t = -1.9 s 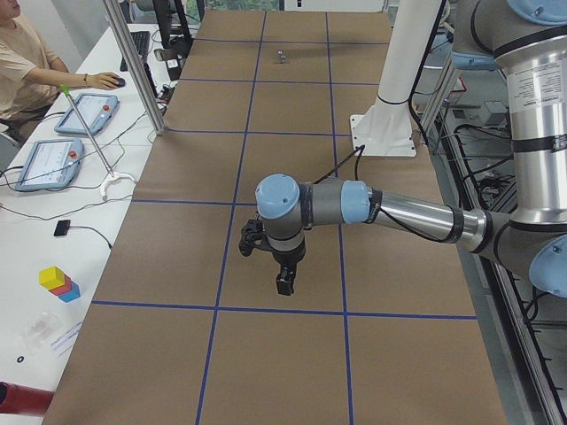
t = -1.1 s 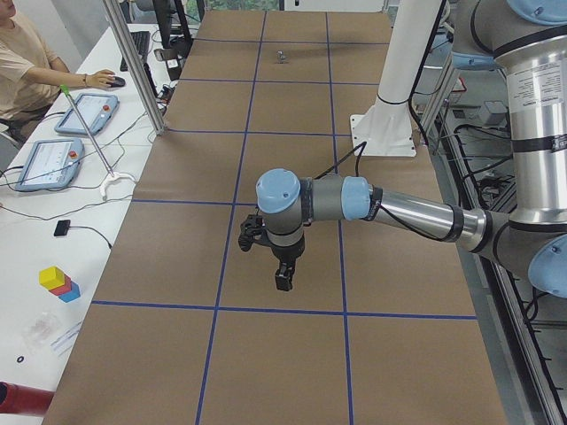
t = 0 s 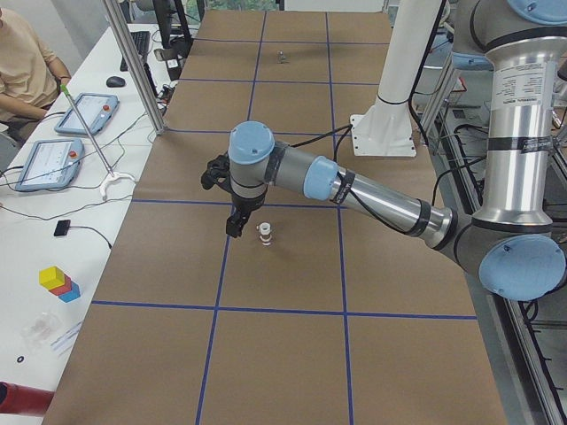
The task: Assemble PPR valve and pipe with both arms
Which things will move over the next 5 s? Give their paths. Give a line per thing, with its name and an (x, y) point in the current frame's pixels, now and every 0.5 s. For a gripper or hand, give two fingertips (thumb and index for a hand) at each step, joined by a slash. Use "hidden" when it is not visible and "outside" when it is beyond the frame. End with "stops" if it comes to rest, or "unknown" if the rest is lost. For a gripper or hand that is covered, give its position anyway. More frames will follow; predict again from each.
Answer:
white PPR valve: (265, 233) (265, 233) (265, 233) (265, 233) (265, 233) (265, 233) (265, 233) (265, 232) (267, 212) (270, 177) (272, 141)
hand on the left: (49, 109)/(52, 112) (49, 109)/(53, 112) (50, 109)/(53, 112) (50, 109)/(53, 112) (50, 109)/(53, 112) (50, 109)/(53, 112) (50, 109)/(53, 112) (50, 109)/(53, 112) (51, 106)/(55, 109) (54, 100)/(58, 103) (58, 94)/(61, 97)
robot's left gripper: (238, 236)/(256, 211) (251, 226)/(266, 203) (260, 229)/(274, 208) (255, 245)/(268, 225) (257, 240)/(268, 220) (261, 240)/(273, 221) (264, 239)/(272, 226) (264, 238)/(271, 227) (264, 226)/(269, 216) (261, 188)/(265, 178) (269, 148)/(270, 139)

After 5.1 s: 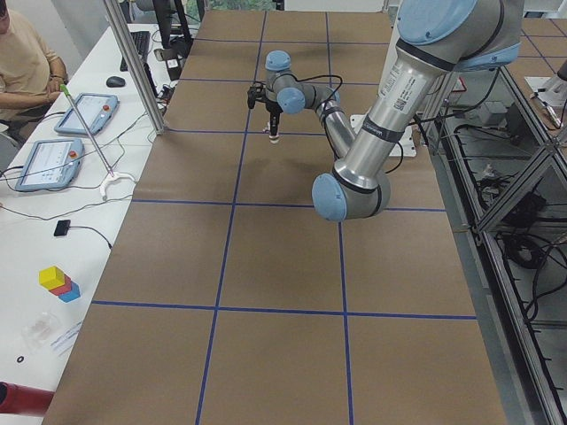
robot's left gripper: (272, 139)/(274, 131) (274, 123)/(274, 116) (276, 126)/(276, 120) (278, 127)/(278, 120) (279, 127)/(279, 120) (279, 128)/(279, 116) (281, 121)/(282, 107) (285, 117)/(290, 102) (264, 152)/(277, 137) (250, 213)/(270, 194) (255, 228)/(275, 207)
robot's right gripper: (280, 14)/(276, 7) (280, 14)/(276, 7) (280, 14)/(276, 7) (280, 14)/(277, 7) (280, 14)/(277, 7) (280, 14)/(277, 7) (280, 14)/(277, 7) (280, 13)/(277, 6) (281, 21)/(279, 15) (282, 40)/(281, 33) (280, 53)/(279, 45)

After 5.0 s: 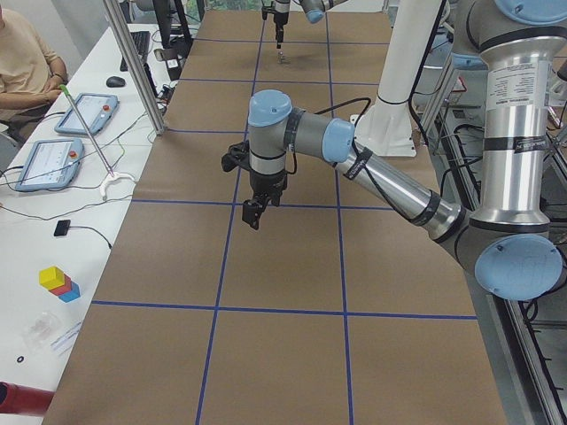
small metal pipe fitting: (282, 58) (282, 58) (282, 58) (282, 57) (281, 56) (280, 55) (275, 57) (270, 61) (273, 76) (275, 90) (276, 104)
robot's left gripper: (255, 228)/(275, 207) (253, 226)/(274, 206) (253, 226)/(273, 206) (253, 227)/(273, 207) (253, 227)/(273, 206) (256, 234)/(276, 212) (260, 278)/(278, 251) (277, 308)/(291, 276) stops
robot's right gripper: (280, 52)/(279, 45) (284, 62)/(282, 54) (281, 65)/(280, 60) (280, 66)/(279, 61) (281, 65)/(280, 61) (279, 64)/(279, 61) (274, 61)/(273, 58) (268, 63)/(269, 61) (269, 80)/(271, 77) (271, 99)/(273, 96) (274, 108)/(276, 104)

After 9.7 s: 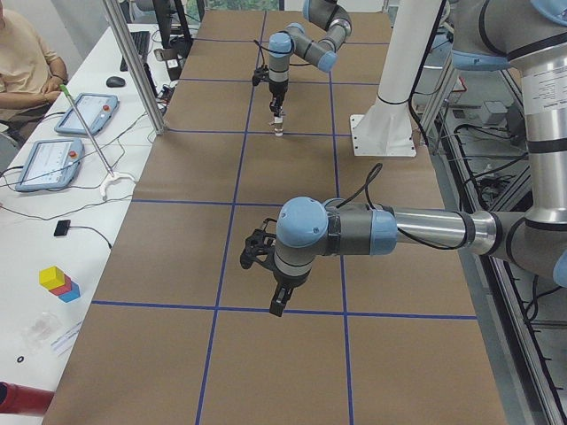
hand on the left: (59, 89)/(63, 92) (59, 89)/(63, 92) (59, 89)/(63, 92) (59, 89)/(63, 92) (57, 85)/(62, 88) (54, 80)/(61, 84) (19, 40)/(23, 35) (11, 26)/(15, 21) (26, 33)/(32, 35) (42, 43)/(51, 51) (67, 67)/(77, 72)
robot's right gripper: (277, 118)/(279, 114) (277, 118)/(279, 114) (276, 118)/(279, 111) (271, 112)/(277, 100) (267, 82)/(271, 72) (259, 51)/(260, 41) (267, 32)/(265, 22) (281, 17)/(279, 7) (297, 9)/(296, 1) stops

